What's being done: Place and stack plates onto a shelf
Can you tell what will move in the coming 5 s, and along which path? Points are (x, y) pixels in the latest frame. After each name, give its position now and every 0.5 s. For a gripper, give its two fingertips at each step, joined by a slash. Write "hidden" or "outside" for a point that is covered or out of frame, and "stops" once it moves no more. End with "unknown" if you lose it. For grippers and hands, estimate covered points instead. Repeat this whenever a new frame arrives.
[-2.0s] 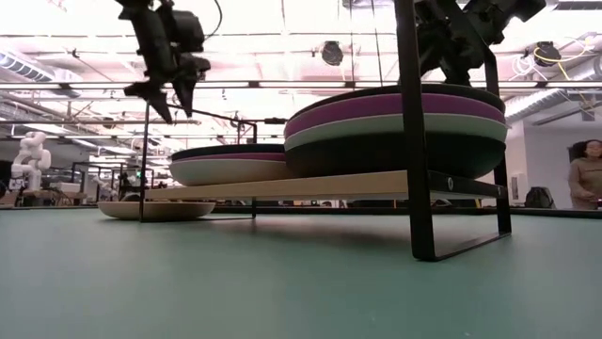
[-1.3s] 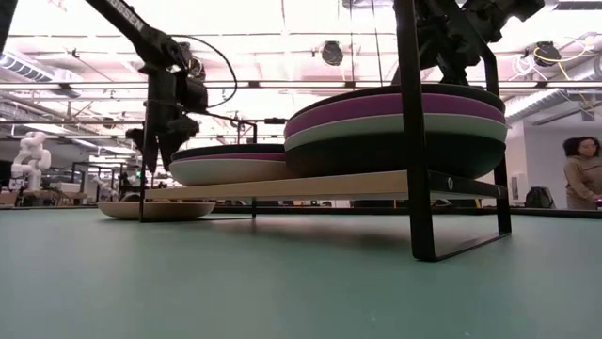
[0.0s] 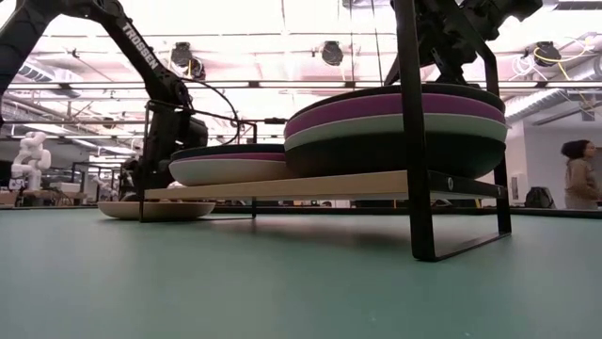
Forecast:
peach plate: (156, 210) (165, 202) (174, 198) (187, 170) (201, 117) (217, 56) (227, 46) (236, 49) (242, 50) (242, 57) (255, 101)
robot's left gripper: (142, 204)/(151, 206) (146, 211)/(149, 211) (153, 192)/(154, 192) (157, 156)/(157, 156) (167, 114)/(168, 114) (179, 71)/(179, 70) (182, 52)/(182, 51) (179, 48)/(180, 47) (181, 69)/(182, 68) (168, 68)/(169, 68) (183, 108)/(185, 107)
robot's right gripper: (386, 82)/(404, 108) (386, 81)/(402, 107) (384, 79)/(401, 105) (384, 80)/(400, 106) (387, 77)/(401, 102) (380, 65)/(384, 85) (360, 43)/(360, 43) (359, 34)/(359, 35) (367, 2)/(367, 2) outside outside

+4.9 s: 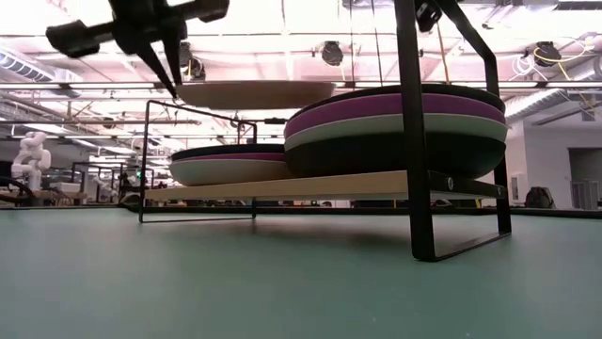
peach plate: (256, 95) (252, 126) (248, 134) (244, 142) stops
robot's left gripper: (179, 97)/(180, 96) (180, 127)/(182, 127) (172, 134)/(176, 133) (166, 136)/(180, 132) (191, 89)/(204, 81) (191, 58)/(195, 52) (176, 12)/(176, 12) outside outside outside (127, 5)/(126, 3)
robot's right gripper: outside outside outside outside outside outside outside outside outside outside (419, 39)/(419, 39)

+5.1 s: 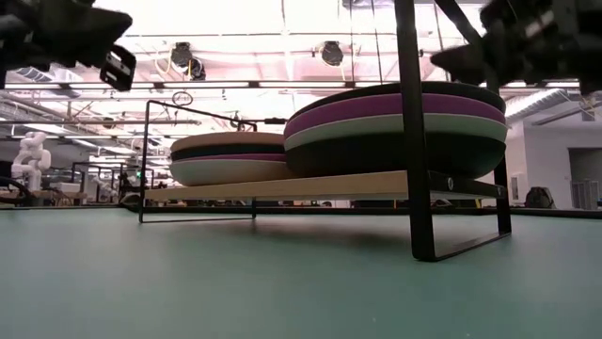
robot's left gripper: (128, 16)/(126, 15) (134, 48)/(133, 47) (124, 56)/(123, 56) (135, 76)/(135, 76) (139, 80)/(139, 80) (141, 82)/(141, 82) (141, 82)/(141, 82) (140, 72)/(140, 72) (140, 81)/(140, 81) stops
robot's right gripper: (427, 51)/(427, 51) (447, 78)/(447, 78) (455, 89)/(455, 89) (453, 89)/(453, 89) (466, 77)/(466, 77) (473, 85)/(473, 85) (473, 80)/(473, 80) stops

